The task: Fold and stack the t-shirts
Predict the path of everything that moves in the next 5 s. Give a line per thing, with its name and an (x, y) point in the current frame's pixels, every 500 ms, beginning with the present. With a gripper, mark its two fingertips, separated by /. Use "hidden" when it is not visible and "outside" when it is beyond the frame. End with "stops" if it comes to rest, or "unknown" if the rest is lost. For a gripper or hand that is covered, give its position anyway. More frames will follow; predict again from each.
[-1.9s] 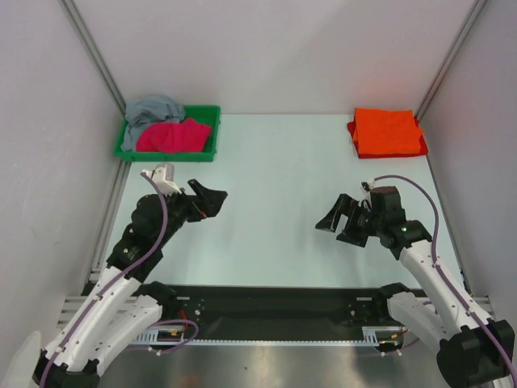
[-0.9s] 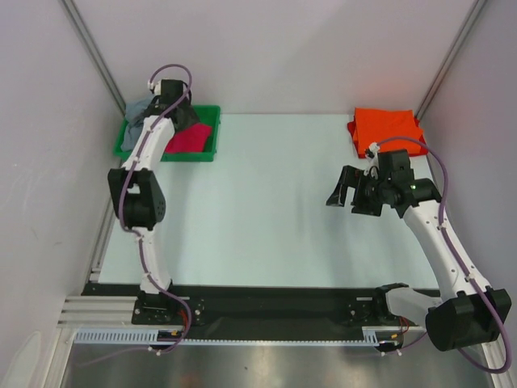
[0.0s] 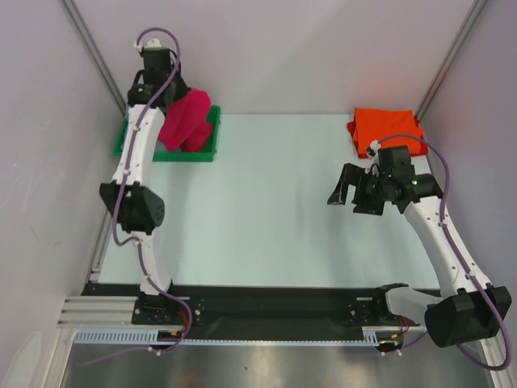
crimson t-shirt: (186, 121) (240, 141) (245, 263) (246, 273) (246, 272) (256, 254) (260, 244) (260, 244) (260, 244) (259, 242) (257, 236)
robot's left gripper: (184, 88)/(184, 88) (197, 91)/(197, 91) (180, 202)/(202, 190) (215, 254)/(234, 252) (210, 243)/(229, 240) (210, 241)/(226, 242) (256, 269)/(265, 274) (274, 293)/(285, 300) (271, 295)/(278, 299) (262, 280)/(262, 280) (218, 226)/(218, 226)
robot's right gripper: (329, 202)/(353, 209) (321, 196)/(344, 203) (305, 209)/(328, 214) (290, 290)/(309, 286) (291, 280)/(291, 280) (294, 183)/(309, 183) (327, 227)/(344, 230) (329, 231)/(345, 234) (328, 230)/(343, 234) (324, 233)/(340, 237) (300, 232)/(303, 233)

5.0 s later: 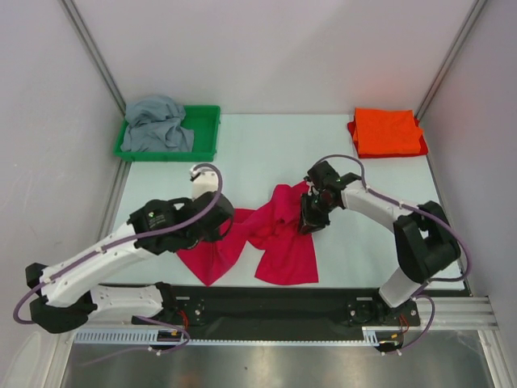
crimson t-shirt: (257, 236) (251, 226) (249, 221) (243, 204) (270, 187) (293, 216) (286, 223) (283, 218) (281, 236) stops
robot's left gripper: (215, 224)/(215, 224) (174, 186)/(174, 186) (164, 177)/(164, 177) (145, 145)/(145, 145) (108, 122)/(108, 122) (113, 120)/(113, 120) (178, 142)/(178, 142) (181, 151)/(181, 151) (184, 175)/(184, 175) (188, 184)/(188, 184) (191, 189)/(191, 189)
robot's right gripper: (298, 232)/(303, 233) (293, 233)/(308, 234) (310, 231)/(310, 231) (352, 170)/(352, 170) (419, 142)/(419, 142) (435, 123)/(435, 123) (350, 122)/(350, 122) (340, 143)/(340, 143) (307, 220)/(307, 220) (294, 240)/(307, 239) (310, 242)/(323, 244)

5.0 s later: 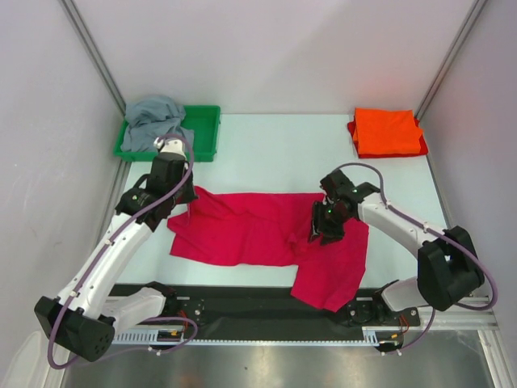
crimson t-shirt: (281, 239) (281, 239) (281, 239) (281, 239) (281, 239) (280, 224) (276, 218) (272, 221) (268, 224) (264, 142) (257, 198)
robot's left gripper: (191, 188)/(191, 188) (191, 190)/(191, 190) (191, 191)/(191, 191) (191, 191)/(191, 191) (191, 191)/(191, 191) (176, 160)/(176, 160) (134, 152)/(134, 152) (57, 184)/(57, 184) (125, 154)/(125, 154) (108, 118)/(108, 118) outside
robot's right gripper: (308, 241)/(319, 243) (316, 250)/(321, 251) (312, 250)/(318, 252) (310, 250)/(315, 251) (313, 244)/(313, 244) (353, 140)/(353, 140) (391, 123)/(391, 123) (474, 159)/(474, 159) (362, 97)/(362, 97) (388, 38)/(388, 38) outside

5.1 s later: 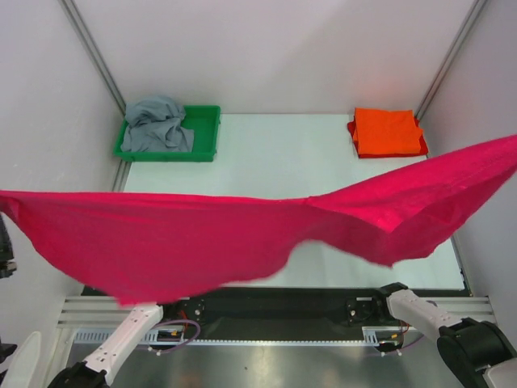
crimson t-shirt: (254, 229) (260, 252) (274, 232) (275, 208) (290, 136) (273, 182) (276, 195) (274, 191) (267, 177) (287, 161) (265, 221)
robot's left gripper: outside (164, 143)/(164, 143) (167, 168)/(167, 168) (161, 142)/(161, 142) (95, 128)/(95, 128) (69, 142)/(69, 142) (41, 146)/(41, 146) (25, 161)/(25, 161) (95, 117)/(95, 117) (29, 163)/(29, 163) (37, 160)/(37, 160)
robot's right gripper: outside (351, 97)/(351, 97) (334, 133)/(334, 133) (347, 100)/(347, 100) (440, 54)/(440, 54) (474, 69)/(474, 69) (506, 77)/(506, 77) (507, 85)/(507, 85) (428, 40)/(428, 40) outside (484, 89)/(484, 89)

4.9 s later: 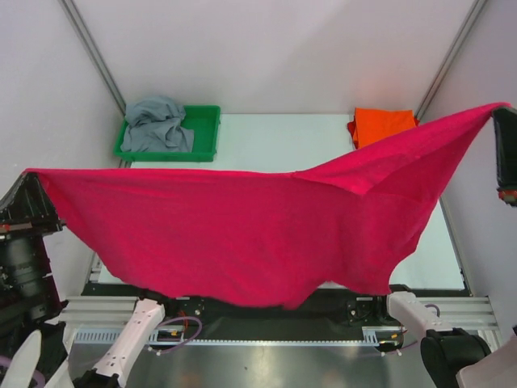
crimson t-shirt: (265, 221) (264, 223) (263, 220) (263, 213) (261, 217) (260, 222) (260, 227) (260, 229) stops
robot's left gripper: (30, 165)/(30, 165) (143, 151)/(143, 151) (160, 165)/(160, 165) (162, 152)/(162, 152) (165, 159)/(165, 159) (163, 165)/(163, 165) (158, 174)/(158, 174) (161, 167)/(161, 167) (169, 161)/(169, 161) (166, 173)/(166, 173) (163, 179)/(163, 179)
robot's right gripper: (499, 97)/(499, 97) (387, 92)/(387, 92) (350, 126)/(350, 126) (344, 115)/(344, 115) (342, 122)/(342, 122) (340, 144)/(340, 144) (341, 160)/(341, 160) (345, 163)/(345, 163) (346, 164)/(346, 164) (343, 183)/(343, 183) (342, 197)/(342, 197)

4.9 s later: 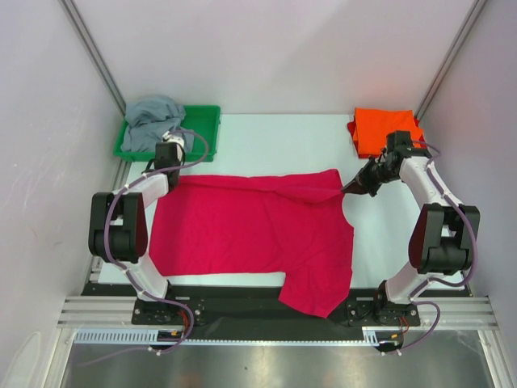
robot's left gripper: (164, 178)/(164, 178) (162, 184)/(162, 184) (155, 189)/(167, 188) (157, 197)/(168, 191) (159, 213)/(166, 200) (166, 213)/(166, 199) (165, 204)/(160, 192) (165, 201)/(162, 192) (164, 194)/(162, 190) (154, 181)/(154, 181) (156, 186)/(156, 186)
robot's right gripper: (343, 191)/(343, 191) (342, 202)/(342, 202) (339, 190)/(350, 200) (328, 186)/(344, 197) (331, 195)/(349, 205) (332, 197)/(350, 207) (333, 197)/(351, 206) (332, 197)/(350, 206) (329, 199)/(346, 208) (334, 208)/(343, 214) (331, 210)/(341, 216)

